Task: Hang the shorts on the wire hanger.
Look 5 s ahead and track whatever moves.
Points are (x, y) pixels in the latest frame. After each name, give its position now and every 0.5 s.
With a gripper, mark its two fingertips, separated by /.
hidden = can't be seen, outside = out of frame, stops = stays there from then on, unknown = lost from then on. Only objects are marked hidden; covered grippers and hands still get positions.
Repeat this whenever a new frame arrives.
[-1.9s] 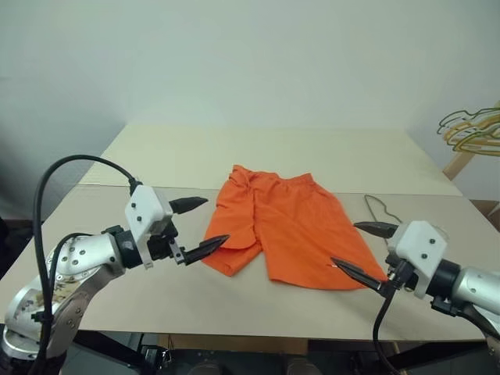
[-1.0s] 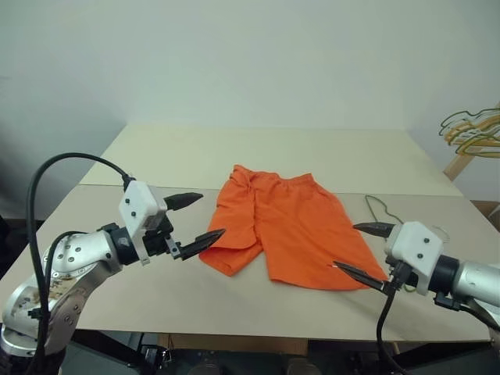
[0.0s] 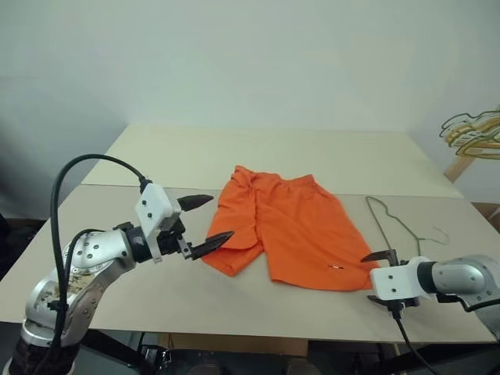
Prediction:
orange shorts: (288, 229) (280, 227) (260, 223) (237, 219) (245, 231) (241, 231) (238, 231) (219, 227) (206, 229) stops
green wire hanger: (403, 241) (396, 239) (396, 239) (398, 237) (401, 238) (395, 234) (396, 235) (394, 235) (395, 235) (400, 238) (405, 240)
left gripper: (214, 198)/(234, 232) (218, 198)/(239, 232) (218, 194)/(238, 228) (206, 179)/(226, 212) (251, 223)/(259, 264) (266, 261)/(269, 297) (255, 275)/(258, 284) (208, 264)/(209, 270) (180, 259)/(180, 263) (173, 258)/(173, 262) (173, 257)/(174, 261)
right gripper: (360, 261)/(367, 297) (349, 264)/(354, 278) (299, 266)/(299, 270) (234, 270)/(234, 273) (295, 250)/(298, 291) (310, 251)/(310, 291) (308, 243)/(307, 283) (298, 221)/(296, 255) (278, 207)/(282, 238) (268, 220)/(273, 235) (273, 228)/(277, 240)

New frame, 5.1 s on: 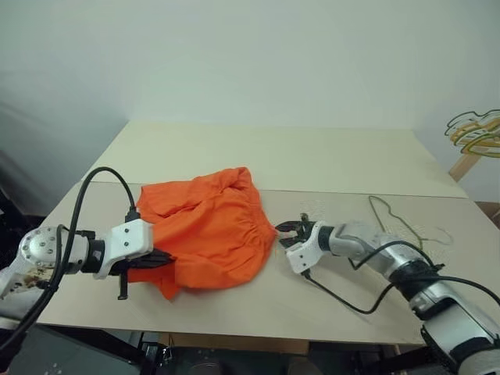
orange shorts: (205, 231) (202, 232) (205, 234) (204, 233) (204, 234) (216, 225) (240, 219) (247, 228) (249, 227) (250, 227) (237, 227)
green wire hanger: (405, 241) (404, 240) (409, 242) (408, 242) (409, 243) (409, 243) (402, 239) (393, 233) (400, 237) (404, 240) (398, 237)
left gripper: (173, 256)/(174, 260) (174, 259)/(175, 263) (174, 264)/(175, 268) (175, 263)/(175, 267) (175, 266)/(175, 270) (180, 249)/(180, 252) (193, 234)/(191, 243) (189, 244)/(183, 265) (198, 247)/(197, 278) (203, 265)/(202, 272) (181, 268)/(181, 273)
right gripper: (274, 227)/(279, 241) (261, 231)/(267, 245) (271, 221)/(281, 245) (259, 228)/(270, 247) (262, 238)/(264, 244) (278, 234)/(280, 239) (306, 234)/(307, 239) (309, 248)/(309, 252) (305, 248)/(306, 252) (304, 248)/(305, 252) (302, 244)/(303, 248)

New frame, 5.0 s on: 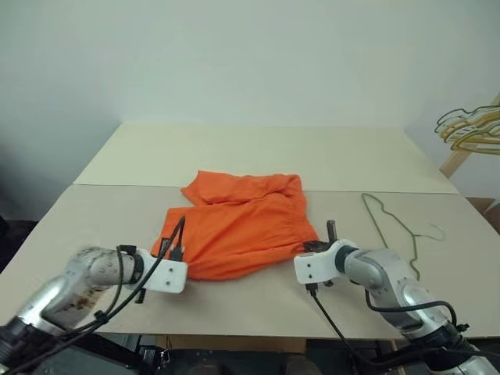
orange shorts: (237, 227) (241, 231) (243, 84) (248, 102) (244, 186) (243, 243) (241, 249) (240, 254) (241, 255) stops
green wire hanger: (398, 237) (396, 237) (390, 232) (387, 231) (386, 231) (385, 231) (386, 233) (389, 234) (392, 235) (395, 234) (372, 190)
left gripper: (181, 268)/(181, 273) (175, 245)/(175, 248) (170, 49)/(170, 53) (185, 84)/(184, 89) (189, 211)/(188, 217) (199, 291)/(191, 308) (216, 250)/(215, 281) (236, 195)/(247, 236) (242, 198)/(252, 240) (240, 203)/(250, 247) (238, 184)/(249, 227)
right gripper: (302, 244)/(303, 248) (302, 248)/(303, 253) (333, 51)/(331, 56) (334, 90)/(333, 96) (320, 194)/(321, 199) (314, 266)/(321, 279) (354, 253)/(350, 272) (404, 236)/(391, 258) (405, 248)/(392, 265) (403, 260)/(402, 263) (397, 226)/(394, 230)

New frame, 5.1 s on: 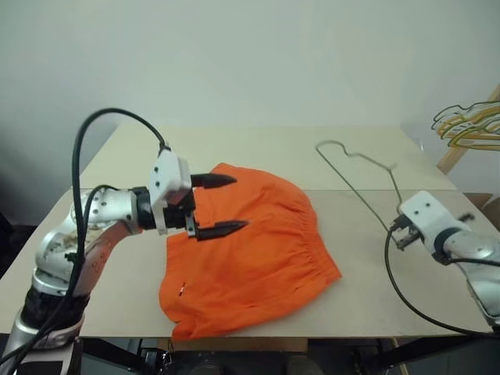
green wire hanger: (368, 181) (300, 177) (284, 180) (281, 182) (277, 192) (275, 200) (280, 202) (315, 219) (382, 239) (384, 255) (378, 252)
left gripper: (237, 180)/(248, 223) (230, 161)/(241, 198) (245, 198)/(251, 225) (239, 209)/(242, 224) (231, 214)/(232, 223) (225, 218)/(225, 223) (227, 215)/(227, 223) (230, 201)/(229, 225) (225, 197)/(225, 238) (229, 205)/(228, 247) (228, 208)/(228, 250)
right gripper: (395, 220)/(393, 223) (355, 165)/(355, 170) (337, 162)/(337, 167) (330, 170)/(331, 184) (322, 185)/(323, 211) (315, 202)/(316, 231) (317, 227)/(316, 233) (342, 259)/(341, 263) (384, 295)/(384, 298) (387, 313)/(387, 316) (383, 309)/(383, 312)

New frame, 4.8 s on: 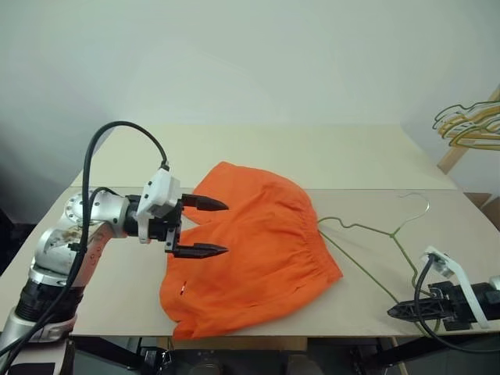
orange shorts: (245, 252) (247, 252) (247, 252) (242, 251) (237, 247) (230, 245) (232, 243) (239, 240) (222, 248) (225, 245) (235, 239)
green wire hanger: (385, 253) (368, 251) (354, 248) (335, 242) (322, 236) (315, 245) (320, 235) (327, 225) (313, 250) (313, 237) (318, 213)
left gripper: (229, 208)/(229, 250) (226, 208)/(227, 250) (232, 207)/(235, 249) (231, 208)/(234, 250) (227, 209)/(230, 252) (223, 211)/(227, 255) (225, 198)/(240, 237) (224, 196)/(243, 234) (225, 194)/(244, 232) stops
right gripper: (387, 311)/(387, 314) (375, 306)/(375, 309) (361, 302)/(362, 305) (340, 291)/(341, 295) (322, 278)/(323, 282) (317, 295)/(318, 298) (319, 279)/(320, 283) (321, 268)/(322, 272) (320, 303)/(321, 307) (318, 287)/(319, 291) (315, 256)/(315, 260)

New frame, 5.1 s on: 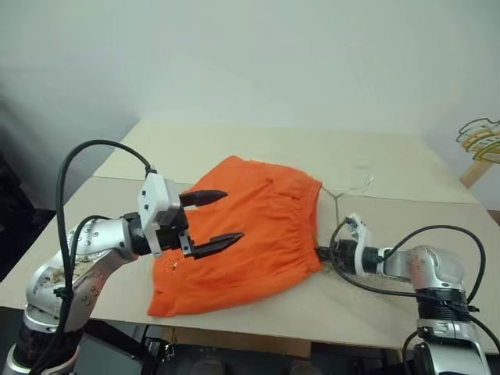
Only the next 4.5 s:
orange shorts: (237, 237) (232, 238) (221, 245) (216, 251) (215, 250) (216, 249) (217, 250) (219, 254) (230, 257) (250, 267)
green wire hanger: (319, 208) (302, 192) (282, 190) (272, 192) (271, 185) (268, 176) (266, 171) (265, 172) (258, 188) (252, 223)
left gripper: (228, 194)/(245, 234) (233, 174)/(236, 216) (241, 154)/(227, 198) (236, 182)/(226, 215) (226, 200)/(228, 205) (226, 200)/(228, 204) (227, 201)/(229, 205) (225, 201)/(227, 205) (214, 208)/(216, 212) (202, 223)/(205, 226)
right gripper: (315, 250)/(315, 254) (314, 234)/(314, 238) (314, 229)/(314, 234) (314, 230)/(314, 234) (321, 218)/(318, 227) (354, 208)/(340, 235) (339, 244)/(326, 257) (280, 255)/(279, 259) (304, 250)/(303, 255) (333, 244)/(333, 248)

